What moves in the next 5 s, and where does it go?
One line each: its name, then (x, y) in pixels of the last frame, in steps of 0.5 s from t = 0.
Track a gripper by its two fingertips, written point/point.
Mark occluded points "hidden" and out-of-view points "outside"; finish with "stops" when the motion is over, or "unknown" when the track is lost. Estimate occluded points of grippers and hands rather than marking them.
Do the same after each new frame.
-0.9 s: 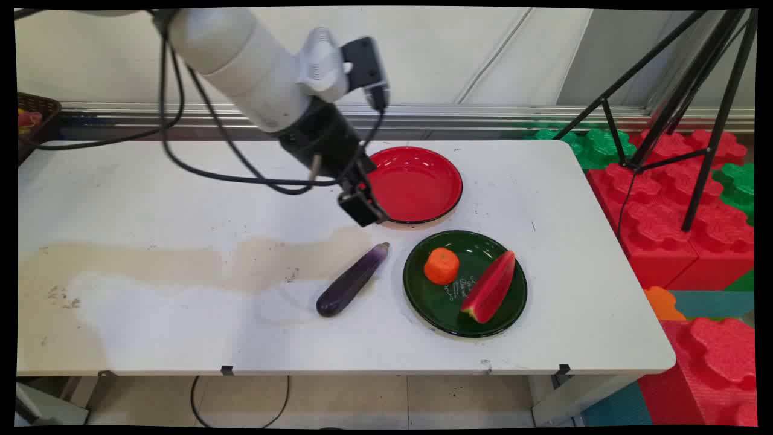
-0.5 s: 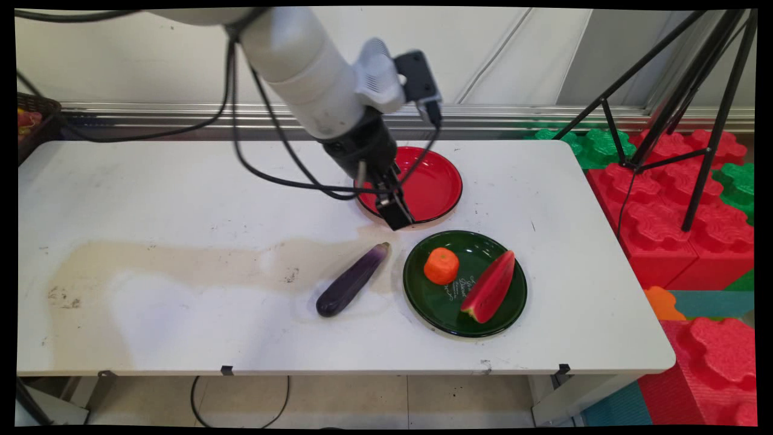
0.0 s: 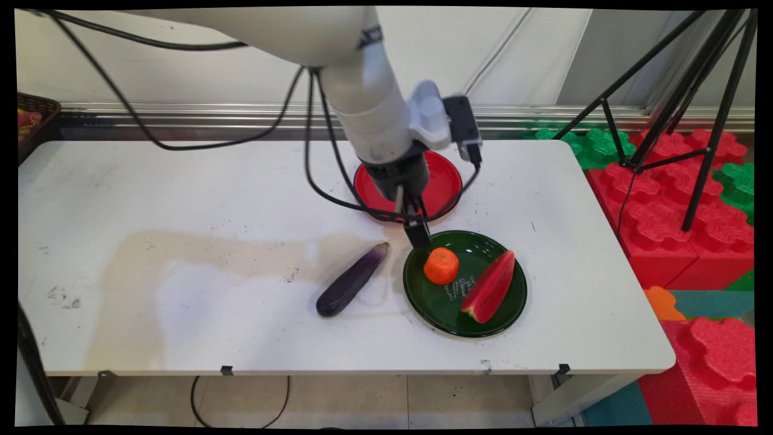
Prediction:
orange tangerine: (442, 266) (442, 266) (442, 266) (444, 264) (448, 252) (444, 205) (388, 171) (330, 167) (311, 171) (303, 191) (313, 198)
black two-finger gripper: (422, 247)/(424, 233) (428, 270)/(428, 250) (436, 284)/(437, 257) (441, 282)/(443, 257) (446, 267)/(447, 247) (439, 220)/(444, 203) (384, 187)/(390, 170) (325, 183)/(333, 166) (307, 186)/(315, 168) (299, 206)/(306, 186) (310, 211)/(317, 193)

